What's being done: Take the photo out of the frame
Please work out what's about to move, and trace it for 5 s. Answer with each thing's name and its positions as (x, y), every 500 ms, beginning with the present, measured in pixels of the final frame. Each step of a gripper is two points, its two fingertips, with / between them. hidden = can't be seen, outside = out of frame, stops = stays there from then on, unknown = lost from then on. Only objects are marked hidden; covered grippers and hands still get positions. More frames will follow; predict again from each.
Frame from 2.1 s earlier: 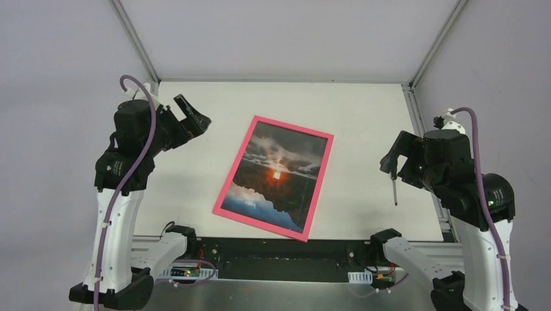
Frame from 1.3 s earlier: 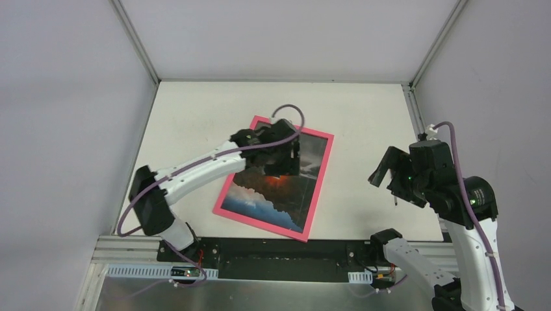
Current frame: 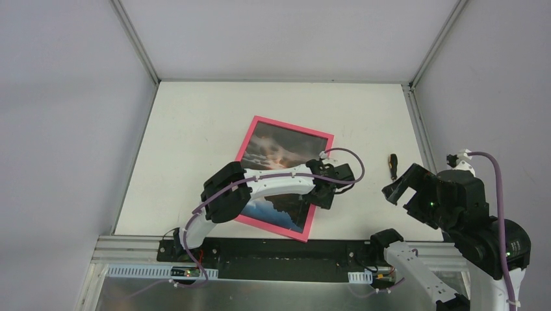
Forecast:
pink picture frame: (276, 176) (276, 175) (276, 174) (276, 171) (275, 168) (274, 165) (281, 159) (296, 153) (302, 151) (300, 150) (290, 147)
robot's left gripper: (307, 200)/(321, 205) (311, 203)/(316, 205) (310, 203)/(314, 204) (311, 189)/(315, 190) (307, 184)/(312, 185) (305, 183)/(309, 185) (299, 168)/(323, 174) (305, 153)/(329, 171) (300, 149)/(314, 167) (306, 158)/(308, 161) (301, 153)/(304, 157)
robot's right gripper: (385, 188)/(412, 204) (385, 189)/(412, 205) (375, 196)/(402, 213) (356, 196)/(379, 215) (324, 152)/(334, 174) (306, 152)/(312, 165) (310, 150)/(313, 155) (325, 143)/(328, 149) (326, 145)/(329, 150) (325, 143)/(328, 149) (336, 109)/(351, 133)

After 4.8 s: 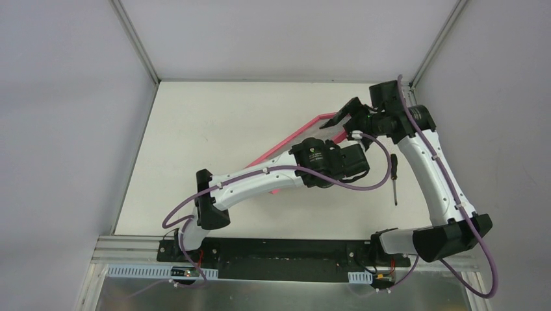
pink picture frame: (297, 150) (280, 142) (261, 136) (241, 144) (240, 151) (242, 161) (242, 168) stops
robot's left gripper: (304, 156)/(307, 160) (279, 131)/(284, 134) (247, 125)/(253, 125) (210, 143)/(214, 141) (205, 164)/(209, 161) (196, 188)/(201, 185) (193, 192)/(194, 192) (224, 181)/(243, 168) (243, 178)/(264, 170) (254, 161)/(275, 163) (248, 162)/(269, 168)
robot's right gripper: (322, 127)/(337, 150) (351, 104)/(366, 130) (346, 138)/(362, 162) (343, 152)/(360, 175) (342, 156)/(359, 178) (341, 161)/(358, 183) (341, 163)/(358, 185) (333, 179)/(352, 199) (366, 168)/(379, 190) (391, 151)/(408, 167) (387, 159)/(398, 167)

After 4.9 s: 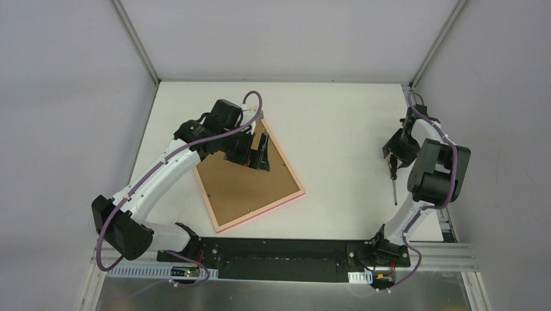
black and yellow screwdriver: (394, 176) (385, 174) (320, 182) (300, 185) (280, 188) (276, 199) (275, 203) (275, 203) (282, 202) (306, 196) (316, 187)
robot's left gripper: (249, 162)/(270, 168) (249, 163)/(270, 167) (251, 180)/(272, 174) (279, 202)/(296, 196) (285, 199)/(286, 199) (282, 209)/(283, 209) (276, 214)/(277, 214) (276, 215)/(277, 216) (273, 204)/(279, 210) (219, 173)/(238, 163) (195, 186)/(211, 171)
robot's right gripper: (387, 158)/(399, 167) (387, 162)/(392, 166) (322, 165)/(328, 169) (284, 182)/(288, 187) (281, 173)/(284, 179) (280, 180)/(297, 188) (283, 196)/(291, 203) (282, 196)/(288, 203) (286, 200)/(290, 202) (310, 198)/(316, 200) (315, 189)/(322, 190)

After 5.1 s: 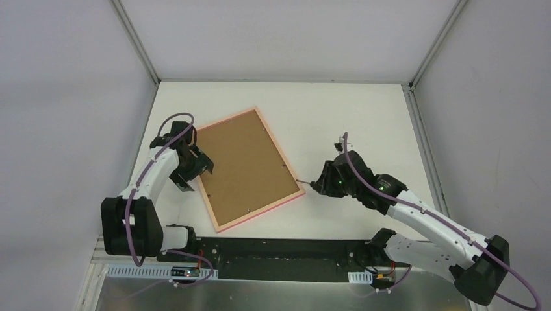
black and yellow screwdriver: (317, 185) (310, 175) (305, 173) (305, 172) (304, 170) (299, 167) (289, 172) (279, 184) (268, 196) (264, 196) (264, 195)
robot's left gripper: (192, 188)/(209, 173) (191, 186)/(206, 176) (197, 181)/(202, 178) (199, 181)/(202, 179) (199, 181)/(202, 179) (200, 181)/(202, 179) (200, 181)/(202, 179) (200, 186)/(210, 180) (202, 188)/(209, 183) stops
robot's right gripper: (314, 187)/(321, 187) (310, 179)/(317, 178) (303, 175)/(310, 174) (301, 175)/(308, 174) (300, 172)/(307, 171) (295, 169)/(302, 169) (293, 163)/(300, 162) (282, 193)/(287, 191) (270, 198)/(276, 196) (266, 196)/(272, 192) (264, 199)/(270, 195)

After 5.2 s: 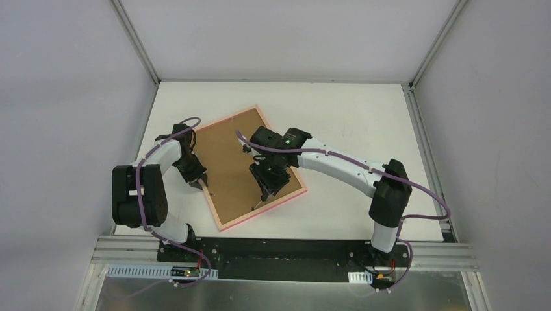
black and yellow screwdriver: (265, 195) (272, 184) (281, 171) (261, 193) (247, 201) (243, 202) (242, 202) (242, 203) (240, 200) (248, 185) (284, 168)
robot's left gripper: (202, 187)/(205, 185) (202, 186)/(205, 185) (206, 190)/(209, 188) (214, 206)/(218, 200) (207, 193)/(211, 189) (206, 198)/(212, 192) (209, 197)/(209, 197) stops
robot's right gripper: (267, 198)/(273, 194) (272, 189)/(279, 185) (280, 174)/(287, 172) (260, 195)/(267, 193) (245, 208)/(251, 205) (241, 206)/(248, 202) (239, 204)/(246, 200) (241, 208)/(248, 203) (239, 205)/(245, 201) (239, 198)/(246, 194) (289, 163)/(296, 162)

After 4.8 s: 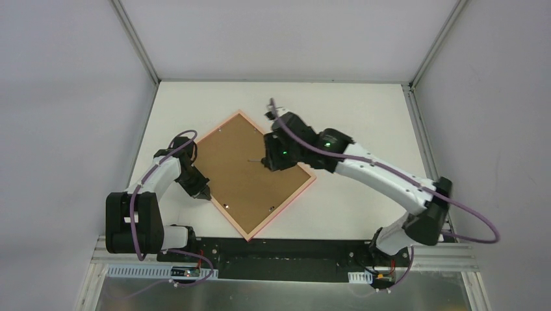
pink picture frame: (246, 173) (247, 172) (252, 171) (254, 171) (254, 171) (254, 171) (255, 171) (259, 167) (264, 161) (264, 161) (271, 158)
black and yellow screwdriver: (268, 161) (317, 185) (310, 170) (292, 147) (276, 130) (281, 128) (279, 128) (275, 124) (269, 124) (266, 117) (257, 162)
robot's left gripper: (208, 197)/(209, 197) (210, 198)/(210, 197) (224, 200)/(224, 200) (214, 181)/(229, 174) (183, 166)/(199, 159) (186, 151)/(202, 144) (193, 154)/(205, 147) (197, 156)/(207, 149) (202, 156)/(208, 151) (201, 158)/(209, 151) (211, 167)/(213, 165)
robot's right gripper: (266, 165)/(273, 163) (314, 186)/(322, 186) (306, 172)/(314, 172) (285, 139)/(291, 140) (273, 132)/(279, 133) (280, 131)/(286, 132) (277, 130)/(283, 131) (273, 125)/(279, 126) (264, 129)/(269, 131) (260, 119)/(265, 121) (258, 166)/(264, 166)

